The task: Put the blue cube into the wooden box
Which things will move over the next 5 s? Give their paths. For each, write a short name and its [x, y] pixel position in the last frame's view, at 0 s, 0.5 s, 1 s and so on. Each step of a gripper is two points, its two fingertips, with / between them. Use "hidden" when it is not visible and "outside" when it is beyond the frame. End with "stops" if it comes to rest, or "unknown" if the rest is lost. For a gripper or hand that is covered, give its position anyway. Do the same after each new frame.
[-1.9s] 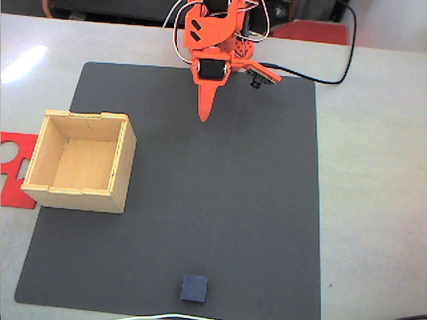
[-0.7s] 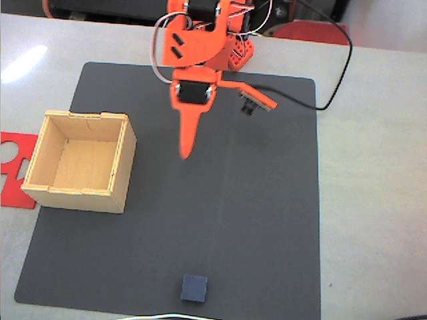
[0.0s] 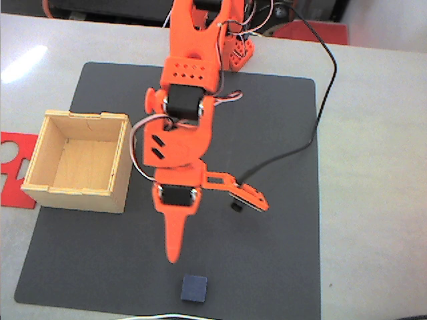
blue cube: [194, 288] [194, 288] [194, 288] [195, 288] [195, 289] [195, 293] [195, 295] stops
gripper: [178, 237]/[174, 261] [212, 259]/[212, 287] [181, 260]/[172, 291] [190, 265]/[179, 297] [189, 267]/[188, 270] [194, 258]/[184, 283] [192, 271]/[178, 300] [187, 274]/[174, 298] [192, 263]/[177, 288] [194, 280]/[178, 302] [192, 288]/outside

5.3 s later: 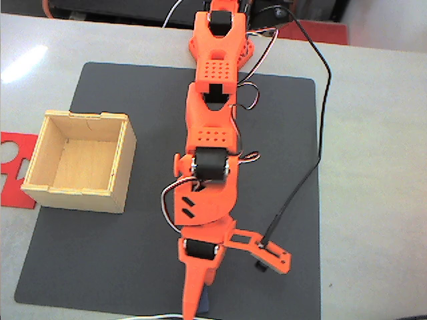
gripper: [208, 286]/outside [206, 303]/outside [181, 301]/outside [175, 284]/[165, 319] [211, 307]/outside [179, 302]/outside [178, 292]/outside [184, 249]/[174, 290] [174, 296]/outside outside [178, 295]/outside

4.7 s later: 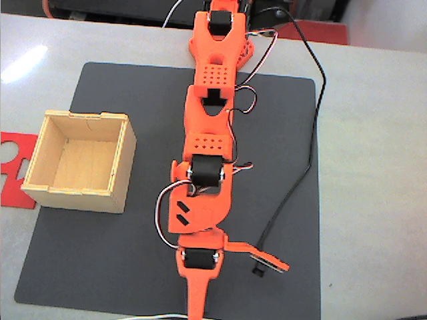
blue cube: [197, 300] [197, 300] [197, 300] [197, 300] [199, 294] [203, 278] [208, 262] [214, 249] [219, 239] [225, 229] [237, 227]
gripper: [198, 314]/outside [173, 284]/[163, 317] [212, 308]/outside [190, 308]/outside [185, 302]/outside [186, 279]/[185, 309] [187, 248]/[185, 276] [201, 225]/[203, 252] [222, 231]/[231, 261] [214, 223]/[219, 239] [225, 225]/[231, 239]

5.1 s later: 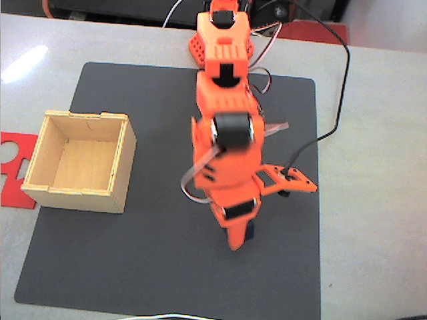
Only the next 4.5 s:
blue cube: [240, 228] [106, 171] [37, 134] [59, 154] [73, 170] [75, 179] [75, 182] stops
gripper: [225, 228]/[232, 242] [98, 175]/[91, 186] [33, 135]/[18, 142] [57, 156]/[44, 165] [72, 162]/[59, 173] [62, 159]/[43, 173] [48, 13]/[48, 13] outside outside outside

